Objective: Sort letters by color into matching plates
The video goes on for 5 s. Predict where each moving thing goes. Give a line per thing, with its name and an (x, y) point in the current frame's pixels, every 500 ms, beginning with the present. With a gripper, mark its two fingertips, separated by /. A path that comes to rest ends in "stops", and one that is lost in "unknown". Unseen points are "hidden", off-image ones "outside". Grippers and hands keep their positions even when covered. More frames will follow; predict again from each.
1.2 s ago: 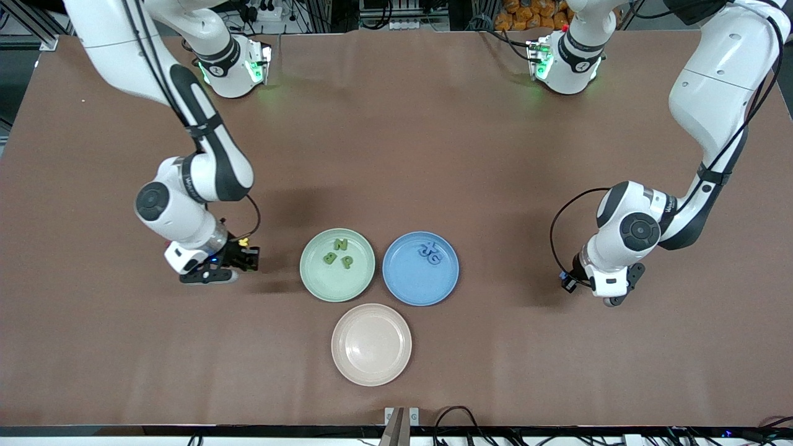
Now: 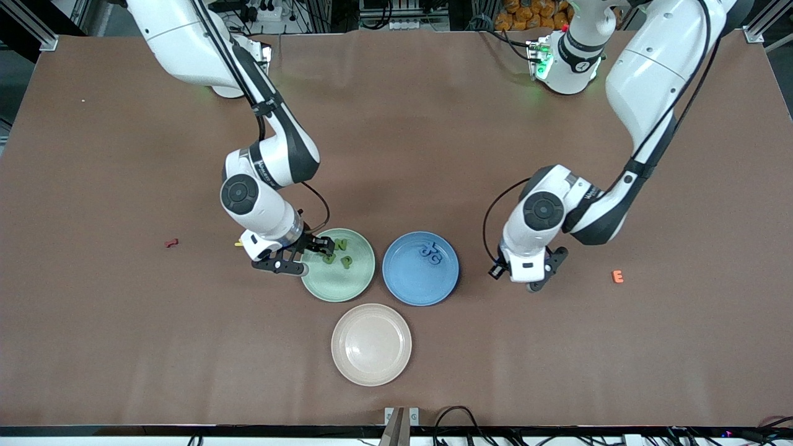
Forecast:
robot's left gripper: (499, 270)/(505, 263) (465, 262)/(470, 255) (440, 259)/(445, 251) (422, 261)/(426, 253) (414, 267)/(426, 248) (428, 277)/(448, 253) (459, 270)/(489, 255) (505, 270)/(540, 261) (561, 270)/(600, 266) (589, 266)/(631, 265) (596, 248)/(640, 246)
robot's right gripper: (304, 250)/(328, 253) (248, 266)/(282, 265) (183, 281)/(220, 276) (128, 272)/(166, 266) (80, 243)/(124, 236) (40, 195)/(88, 191) (24, 160)/(75, 157) (26, 158)/(77, 159) (31, 163)/(82, 166) stops

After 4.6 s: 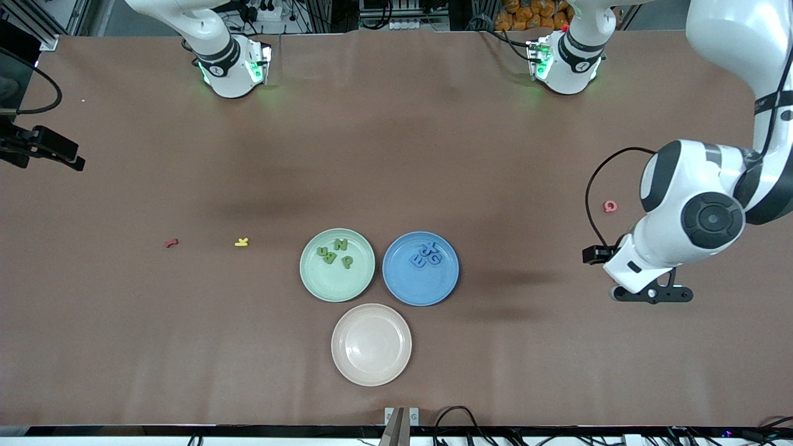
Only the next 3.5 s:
robot's left gripper: (593, 262)/(636, 261) (600, 242)/(645, 241) (640, 219)/(689, 214) (625, 176)/(675, 173) (599, 177)/(644, 175) (627, 201)/(675, 199) (640, 193)/(693, 193) (641, 182)/(693, 183)

